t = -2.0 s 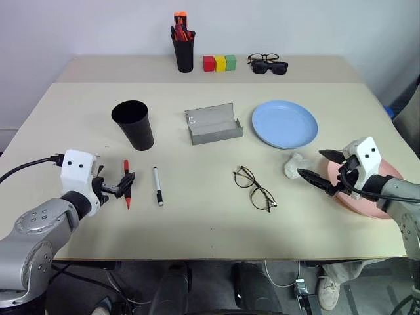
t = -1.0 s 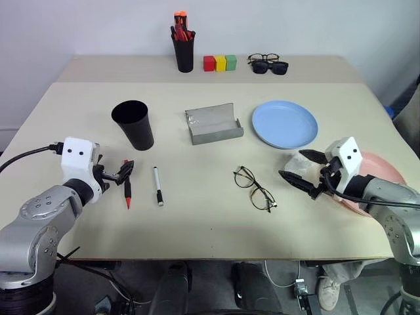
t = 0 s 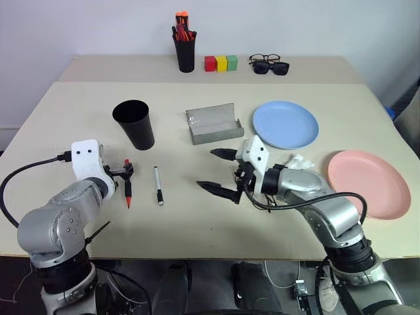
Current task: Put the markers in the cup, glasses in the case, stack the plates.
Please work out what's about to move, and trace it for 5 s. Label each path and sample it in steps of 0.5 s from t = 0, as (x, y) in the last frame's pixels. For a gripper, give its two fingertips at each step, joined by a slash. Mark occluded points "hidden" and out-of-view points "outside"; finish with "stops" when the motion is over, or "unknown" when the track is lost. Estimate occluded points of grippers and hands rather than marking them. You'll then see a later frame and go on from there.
red and black marker: (127, 184) (119, 178) (91, 135) (118, 80) (126, 108) (133, 118) (133, 118) (133, 118) (133, 118) hidden (133, 118)
white marker with black cap: (158, 186) (158, 186) (158, 186) (158, 186) (158, 186) (158, 179) (157, 160) (156, 140) (106, 60) hidden hidden
left gripper: (108, 167)/(131, 167) (113, 165)/(119, 165) (81, 118)/(88, 118) (105, 60)/(115, 58) (94, 70)/(120, 71) (112, 105)/(144, 112) (132, 116)/(152, 120) (152, 126)/(160, 128) (99, 48)/(106, 47) (102, 81)/(129, 79) (186, 98)/(209, 114)
right gripper: (196, 182)/(210, 151) (191, 185)/(205, 154) (190, 173)/(205, 143) (186, 138)/(208, 113) (192, 140)/(213, 116) (197, 143)/(217, 118) (194, 150)/(214, 124) (192, 157)/(210, 130) (190, 150)/(209, 123) (183, 151)/(202, 125) (220, 150)/(239, 125)

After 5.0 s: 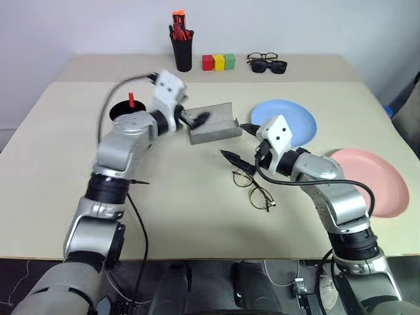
gray glasses case: (213, 124) (205, 133) (198, 144) (192, 154) (192, 154) (192, 154) (188, 154) (189, 156) (196, 156) (194, 156) (191, 158)
round thin-framed glasses: (255, 189) (255, 189) (255, 189) (255, 189) (253, 188) (253, 180) (205, 138) (191, 161) (198, 161) (195, 161) (192, 161)
left gripper: (186, 98)/(209, 114) (197, 131)/(211, 149) (194, 148)/(200, 167) (194, 162)/(194, 181) (180, 179)/(186, 199) (170, 179)/(179, 198) (149, 182)/(163, 196) (135, 184)/(152, 196) (172, 137)/(178, 142) (190, 127)/(193, 130) (195, 131)/(198, 134)
right gripper: (220, 150)/(239, 125) (229, 161)/(248, 136) (236, 173)/(254, 148) (244, 184)/(261, 161) (246, 188)/(261, 172) (248, 180)/(252, 176) (203, 140)/(205, 136) (190, 162)/(191, 158) (210, 167)/(217, 144) (219, 183)/(229, 156) (223, 190)/(235, 162)

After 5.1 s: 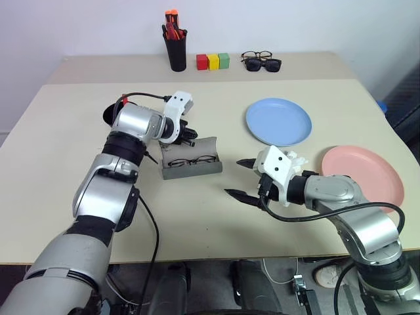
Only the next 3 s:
gray glasses case: (191, 158) (193, 166) stops
blue plate: (284, 124) (284, 124) (282, 123) (304, 102) (371, 180) stops
crumpled white tissue: (297, 165) (297, 165) (297, 165) (297, 165) (297, 165) (297, 165) (327, 150)
left gripper: (195, 133)/(198, 136) (190, 157)/(192, 160) (192, 157)/(194, 161) (194, 150)/(196, 154) (215, 148)/(217, 151) (202, 155)/(204, 157) (200, 154)/(202, 156)
right gripper: (224, 190)/(236, 162) (237, 172)/(248, 149) (269, 138)/(274, 132) (291, 125)/(295, 118) (346, 184)/(350, 177) (286, 173)/(301, 161) (320, 156)/(330, 148)

